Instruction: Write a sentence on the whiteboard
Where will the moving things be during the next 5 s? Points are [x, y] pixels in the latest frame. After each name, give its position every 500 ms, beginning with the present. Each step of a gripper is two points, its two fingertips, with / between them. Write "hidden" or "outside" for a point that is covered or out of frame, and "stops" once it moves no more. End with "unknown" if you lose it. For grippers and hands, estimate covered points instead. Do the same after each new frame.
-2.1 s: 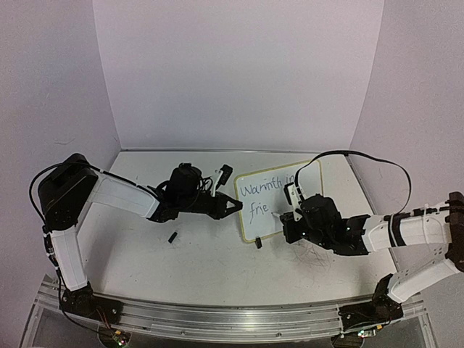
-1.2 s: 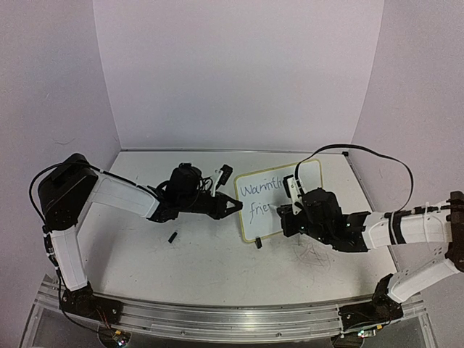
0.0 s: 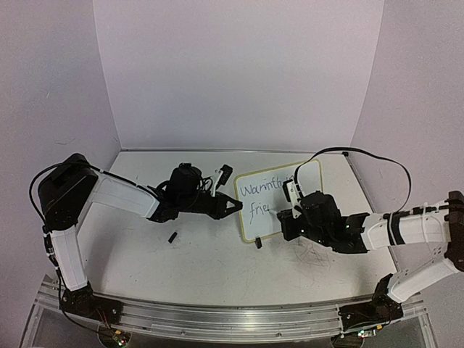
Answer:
white marker pen: [281, 215] [281, 214] [281, 211] [281, 209] [282, 209] [283, 211] [284, 213] [286, 213] stops
robot's right gripper: [279, 215]/[282, 214] [279, 215]/[282, 214] [279, 210]/[282, 209] [280, 208]/[283, 207] [281, 208]/[284, 207] [282, 213]/[285, 212] [283, 215]/[286, 214] [287, 207]/[289, 206] [287, 208]/[290, 208] [287, 208]/[289, 208] [284, 211]/[287, 210]

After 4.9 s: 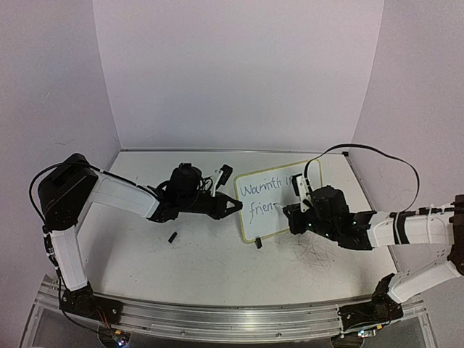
white marker pen: [287, 210] [287, 212] [288, 210] [288, 206] [288, 202] [288, 207] [289, 211] [294, 207] [299, 200] [298, 206] [296, 210]
robot's right gripper: [285, 209]/[288, 209] [285, 213]/[287, 212] [287, 212]/[290, 211] [286, 204]/[289, 204] [286, 199]/[289, 199] [287, 209]/[290, 209] [287, 211]/[290, 211] [289, 213]/[292, 212] [298, 204]/[301, 203] [295, 212]/[298, 211] [293, 210]/[296, 209]

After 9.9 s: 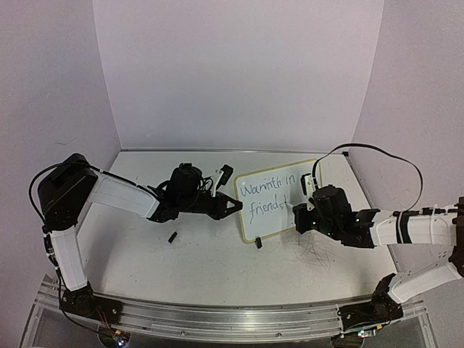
white marker pen: [297, 208] [297, 211] [297, 213] [297, 210] [299, 207] [301, 211] [305, 199] [302, 200] [303, 199] [304, 200] [302, 203]
robot's right gripper: [295, 209]/[297, 209] [295, 211]/[298, 211] [295, 214]/[297, 213] [295, 209]/[298, 209] [297, 207]/[300, 206] [298, 211]/[301, 210] [303, 198]/[306, 198] [299, 199]/[302, 199] [300, 201]/[302, 201] stops

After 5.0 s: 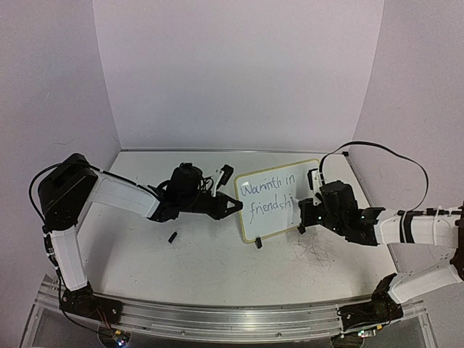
robot's right gripper: [300, 203]/[303, 203] [301, 207]/[304, 206] [302, 210]/[304, 210] [304, 204]/[306, 204] [303, 202]/[305, 202] [304, 215]/[307, 214] [304, 203]/[307, 202] [304, 199]/[307, 199] [306, 199]/[309, 199] [306, 206]/[309, 206] [307, 204]/[309, 204]

